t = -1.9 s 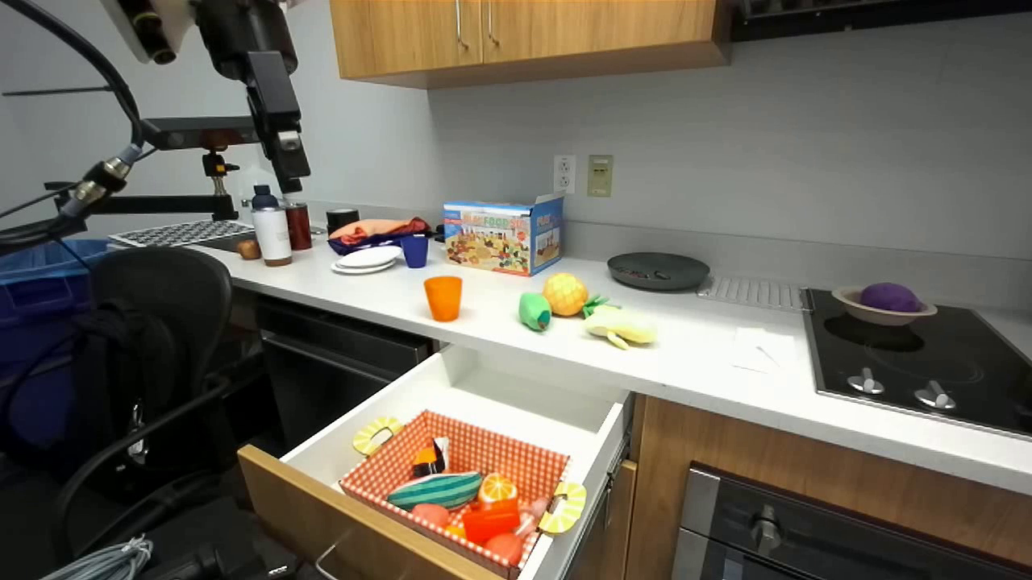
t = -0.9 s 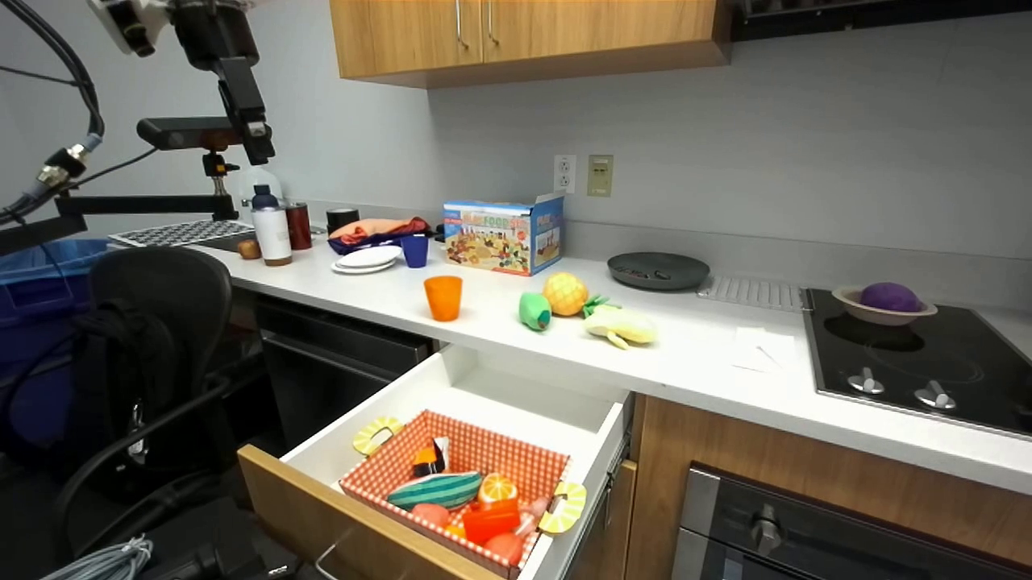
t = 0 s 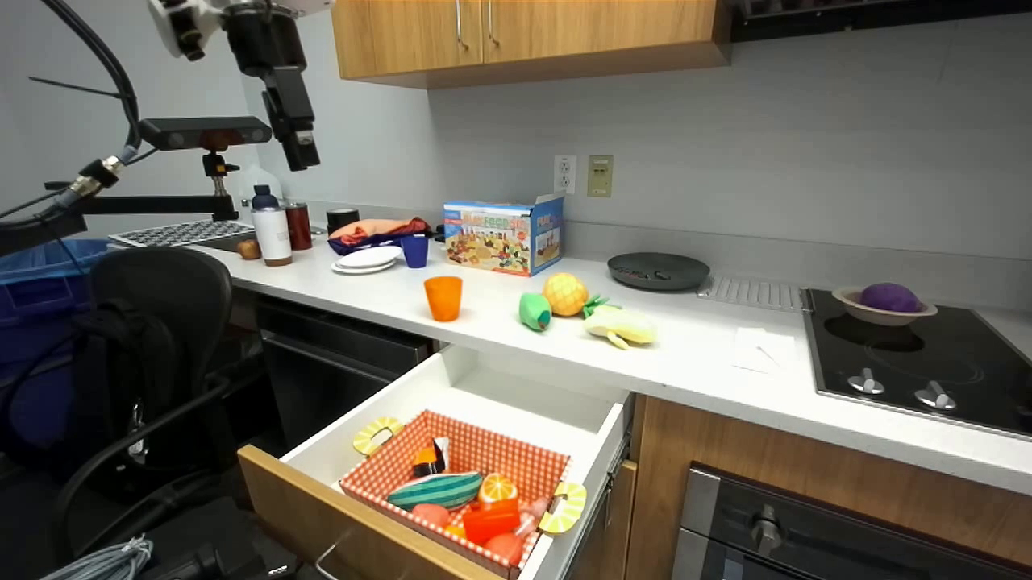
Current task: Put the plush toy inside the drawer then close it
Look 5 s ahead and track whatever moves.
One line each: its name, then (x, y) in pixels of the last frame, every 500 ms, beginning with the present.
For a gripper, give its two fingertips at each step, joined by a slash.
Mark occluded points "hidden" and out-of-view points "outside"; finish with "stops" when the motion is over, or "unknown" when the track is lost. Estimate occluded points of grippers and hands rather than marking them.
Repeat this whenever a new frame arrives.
pineapple plush toy: (572, 296) (572, 296) (572, 296) (572, 296) (572, 296) (572, 296) (574, 293) (576, 287) (578, 258) (572, 255) (543, 303)
gripper: (314, 163)/(303, 168) (441, 212)/(412, 208) (483, 243)/(454, 234) (499, 245)/(469, 236) (551, 260)/(521, 249) (577, 265)/(547, 256) (591, 292)/(562, 284) (583, 295)/(567, 291) (583, 246)/(577, 244) (582, 242)/(576, 241) (551, 299)/(546, 297)

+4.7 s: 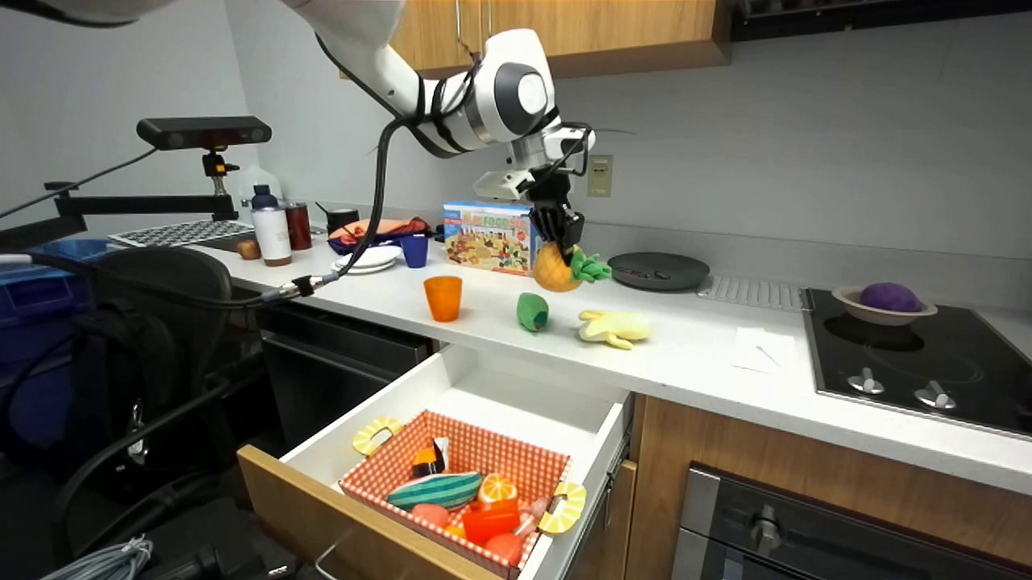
pineapple plush toy: (566, 267) (522, 336) (466, 416) (477, 445) (485, 467) (485, 466) (485, 466) (485, 466) (485, 466) (495, 456) (507, 444)
gripper: (571, 264)/(565, 263) (531, 332)/(527, 329) (477, 412)/(474, 408) (472, 431)/(462, 413) (472, 421)/(453, 395) (450, 414)/(425, 387) (450, 414)/(425, 387) (451, 429)/(423, 404) (426, 492)/(397, 460) (394, 562)/(355, 518) outside/(359, 546)

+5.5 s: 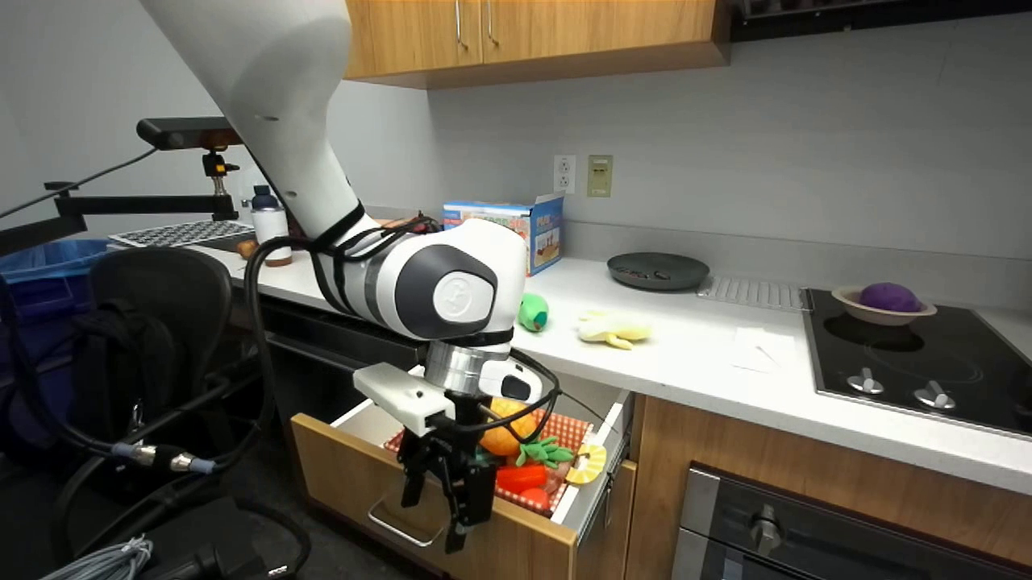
pineapple plush toy: (518, 433) (527, 420) (536, 406) (545, 393) (546, 392) (548, 392) (556, 383) hidden hidden hidden hidden
white drawer with wooden front: (461, 472) (474, 461) (486, 449) (498, 438) (499, 438) (500, 437) (507, 429) (518, 416) (528, 404) stops
gripper: (452, 547)/(412, 506) (507, 466)/(463, 439) (538, 408)/(493, 390) (530, 410)/(484, 392) (506, 446)/(458, 425) (516, 449)/(466, 429) (530, 438)/(480, 421) (545, 423)/(498, 409) (550, 395)/(506, 383) (546, 397)/(499, 386) (514, 382)/(465, 370)

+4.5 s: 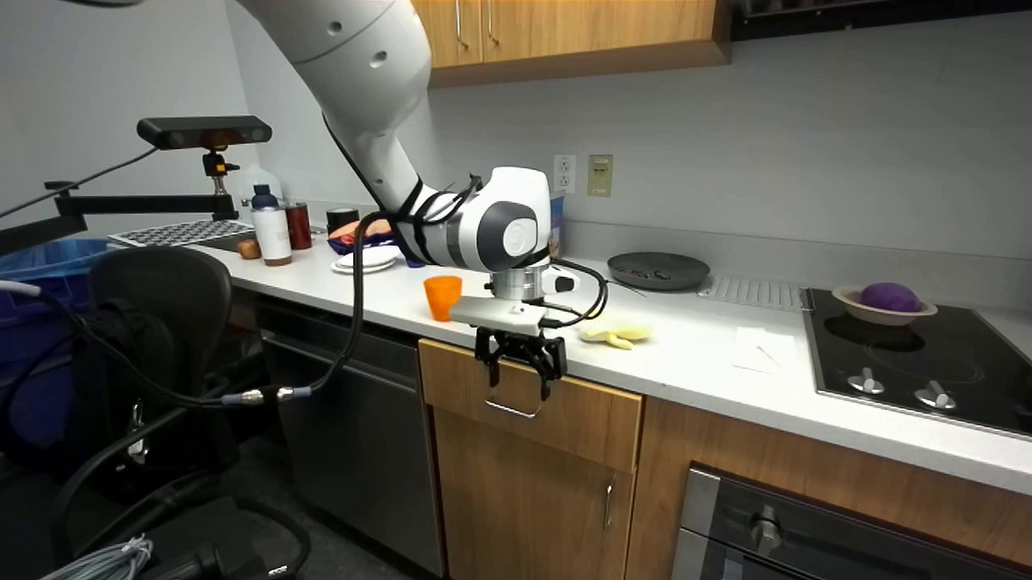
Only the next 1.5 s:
gripper: (544, 397)/(497, 385) (512, 381)/(462, 369) (488, 379)/(438, 367) (488, 380)/(438, 367)

